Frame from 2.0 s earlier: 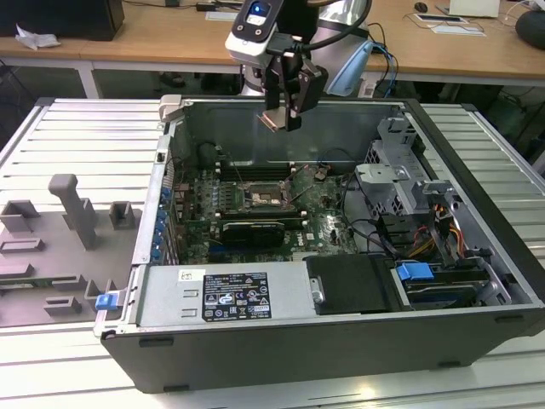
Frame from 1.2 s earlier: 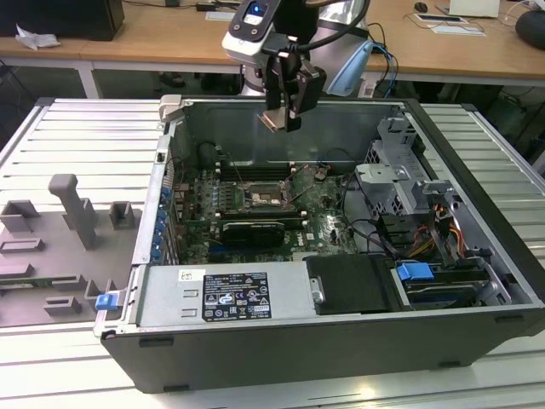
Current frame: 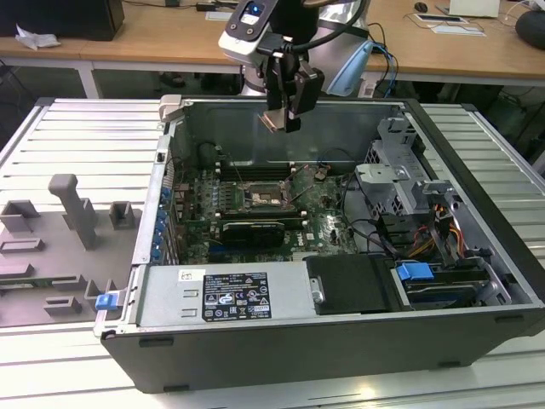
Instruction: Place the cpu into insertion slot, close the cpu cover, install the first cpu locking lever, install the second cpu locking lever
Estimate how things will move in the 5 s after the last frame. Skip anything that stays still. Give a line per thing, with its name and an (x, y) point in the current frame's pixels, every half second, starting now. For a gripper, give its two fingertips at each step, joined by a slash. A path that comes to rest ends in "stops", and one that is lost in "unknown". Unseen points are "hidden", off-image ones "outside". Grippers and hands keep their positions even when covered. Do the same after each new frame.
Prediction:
silver CPU chip: (277, 120) (277, 121) (277, 122) (277, 123) (276, 127) (275, 134) (274, 142) (274, 149) (273, 154) (270, 159) (268, 167)
gripper: (290, 131)/(275, 115) (290, 132)/(276, 115) (290, 132)/(276, 115) (289, 134)/(277, 116) (288, 138)/(277, 120) (286, 145)/(277, 127) (285, 154)/(277, 136) (284, 160)/(277, 142) (282, 166)/(276, 147) (277, 171)/(272, 153) (276, 179)/(271, 160)

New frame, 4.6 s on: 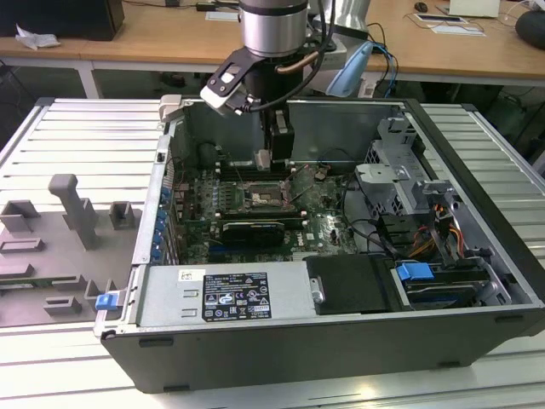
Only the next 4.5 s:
silver CPU chip: (269, 160) (268, 168) (267, 174) (267, 177) (267, 179) (267, 180) (267, 181) (265, 185) (264, 189) (263, 192)
gripper: (277, 173)/(272, 154) (276, 180)/(271, 162) (275, 185)/(270, 167) (274, 189)/(270, 171) (274, 191)/(269, 172) (274, 192)/(269, 174) (273, 192)/(269, 174) (272, 197)/(268, 179) (270, 200)/(267, 182) (269, 202)/(266, 185)

